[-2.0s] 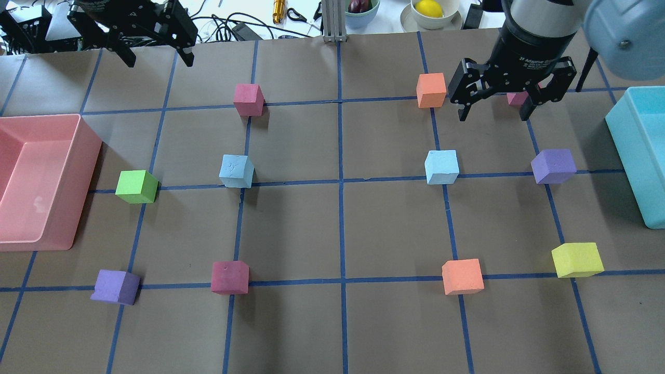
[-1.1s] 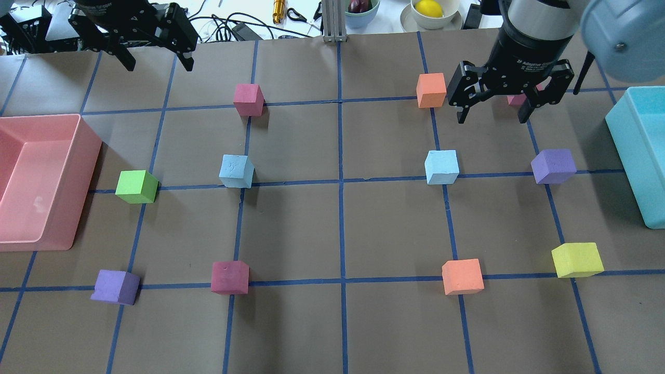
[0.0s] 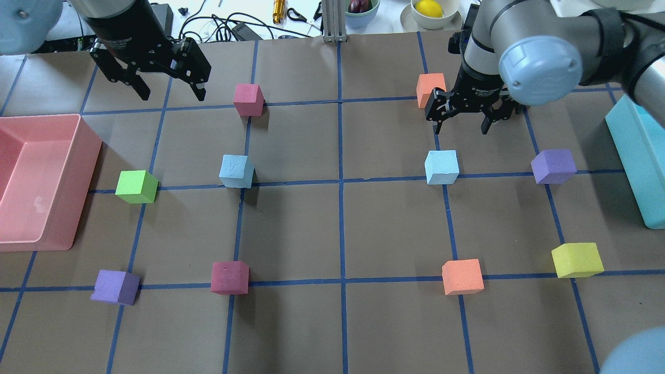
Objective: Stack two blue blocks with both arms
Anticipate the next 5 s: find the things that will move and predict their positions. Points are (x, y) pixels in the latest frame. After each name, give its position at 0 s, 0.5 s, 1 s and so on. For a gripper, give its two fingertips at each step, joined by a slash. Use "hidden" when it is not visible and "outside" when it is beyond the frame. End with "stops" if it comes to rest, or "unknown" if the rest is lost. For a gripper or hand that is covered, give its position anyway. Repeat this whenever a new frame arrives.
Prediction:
light blue block: (237, 170) (237, 170) (237, 170) (237, 170) (237, 169) (236, 163) (235, 158) (233, 149) (232, 129) (231, 111) (235, 100)
light blue block: (442, 166) (442, 166) (442, 166) (442, 166) (430, 159) (399, 141) (369, 122) (346, 111) (344, 116) stops
robot's left gripper: (152, 98)/(202, 98) (181, 132)/(225, 131) (206, 153)/(243, 152) (215, 165)/(250, 165) (217, 169)/(251, 169) (227, 169)/(246, 169) (226, 162)/(244, 162) (224, 148)/(242, 147) (222, 129)/(240, 128) (222, 110)/(240, 109) (223, 98)/(241, 96)
robot's right gripper: (438, 131)/(481, 131) (429, 146)/(468, 146) (425, 160)/(463, 161) (424, 166)/(458, 167) (430, 162)/(453, 163) (410, 120)/(433, 123) (354, 101)/(376, 105) (336, 110)/(356, 113) (334, 116)/(354, 119) (329, 116)/(359, 120) (330, 101)/(365, 105)

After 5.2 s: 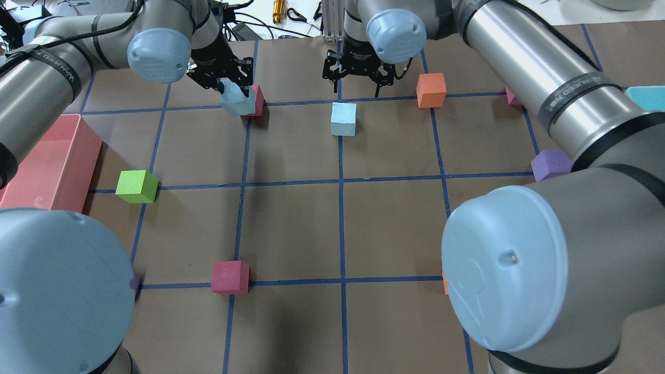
light blue block: (238, 98) (272, 91) (313, 92) (323, 96) (333, 101) (341, 104) stops
robot's left gripper: (228, 97)/(246, 95) (264, 89)/(282, 87) (304, 92)/(322, 89) (323, 100)/(341, 98) (328, 102)/(346, 100) (331, 104)/(349, 101) (332, 102)/(350, 100) (328, 105)/(355, 102) (318, 95)/(355, 90) (234, 70)/(277, 73) (175, 91)/(227, 95)
robot's right gripper: (339, 91)/(376, 95) (393, 70)/(437, 71) (438, 86)/(486, 83) (443, 113)/(492, 109) (461, 96)/(512, 93) (466, 93)/(520, 90) (468, 111)/(523, 108) (469, 115)/(524, 111) (470, 115)/(525, 112) (469, 113)/(524, 110) (469, 108)/(525, 105)

